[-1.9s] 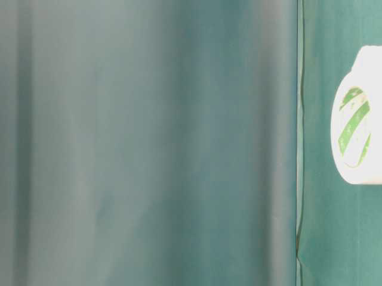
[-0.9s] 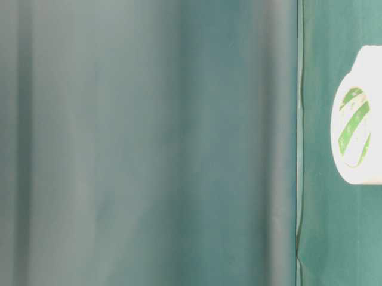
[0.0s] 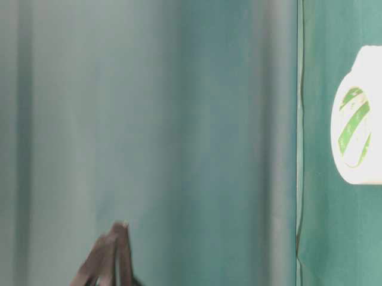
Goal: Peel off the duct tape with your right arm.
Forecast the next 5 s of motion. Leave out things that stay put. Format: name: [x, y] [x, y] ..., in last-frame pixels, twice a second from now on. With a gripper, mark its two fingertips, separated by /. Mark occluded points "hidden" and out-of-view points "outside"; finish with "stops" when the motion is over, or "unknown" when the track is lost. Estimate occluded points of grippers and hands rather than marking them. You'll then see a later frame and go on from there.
roll of white duct tape: [365, 124] [365, 124] [365, 124] [365, 124] [365, 124] [365, 124] [365, 124] [365, 124] [364, 132] [353, 137] [303, 133]
left gripper: [125, 223]/[118, 223] [145, 159]/[134, 158] [205, 156]/[192, 152] [256, 151]/[240, 146] [293, 146]/[271, 140] [367, 132]/[334, 131] [381, 133]/[370, 128] [381, 136]/[381, 130] [381, 133]/[381, 130] [381, 135]/[369, 134] [336, 135]/[314, 134]

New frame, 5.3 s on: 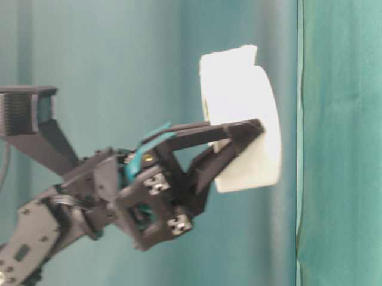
roll of white duct tape: [241, 124] [210, 120] [208, 119] [208, 119] [208, 120] [209, 121] [209, 122] [211, 123] [212, 124] [215, 124] [218, 125]
left gripper: [263, 127]/[246, 126] [230, 125]/[214, 122] [229, 124]/[212, 121] [229, 124]/[212, 121] [229, 124]/[212, 121] [229, 124]/[212, 121] [230, 125]/[213, 121] [231, 125]/[214, 121] [231, 125]/[215, 122] [237, 128]/[218, 123] [246, 137]/[222, 131]
right gripper: outside outside outside [204, 42]/[187, 52] [199, 57]/[182, 58] [196, 61]/[185, 60] [194, 63]/[189, 62] [197, 64]/[193, 62] [201, 65]/[197, 63] stops

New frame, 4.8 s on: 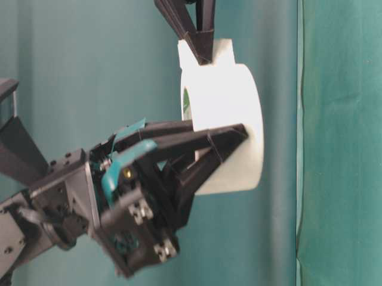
roll of white duct tape: [221, 125] [215, 127] [208, 129] [198, 120] [155, 106] [74, 107] [29, 128] [20, 158] [25, 184] [27, 190] [17, 197]
left gripper: [247, 132]/[224, 126] [244, 147]/[217, 137] [242, 162]/[210, 148] [236, 163]/[201, 148] [194, 147]/[158, 136] [103, 131]/[68, 132] [41, 139]/[13, 148] [12, 165]/[2, 171] outside outside outside
right gripper: [205, 64]/[201, 63] [200, 66]/[196, 64] [195, 67]/[192, 66] [199, 78]/[196, 76] [219, 96]/[215, 94] [240, 108]/[237, 107] [251, 115]/[248, 114] [258, 119]/[255, 118] [290, 102]/[287, 100] [275, 91]/[272, 90] [242, 68]/[239, 67]

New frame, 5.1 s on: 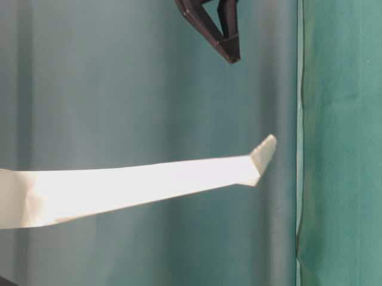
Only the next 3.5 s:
roll of white duct tape: [15, 198] [29, 199] [35, 199] [38, 199] [43, 199] [87, 181] [142, 157] [197, 134]
left gripper: outside [11, 202]/[0, 204] [20, 201]/[4, 204] [24, 201]/[8, 204] [32, 201]/[18, 204] [81, 183]/[66, 185] [141, 158]/[124, 161] [201, 134]/[182, 137]
right gripper: [235, 62]/[232, 61] [211, 13]/[208, 13] outside outside outside outside outside outside

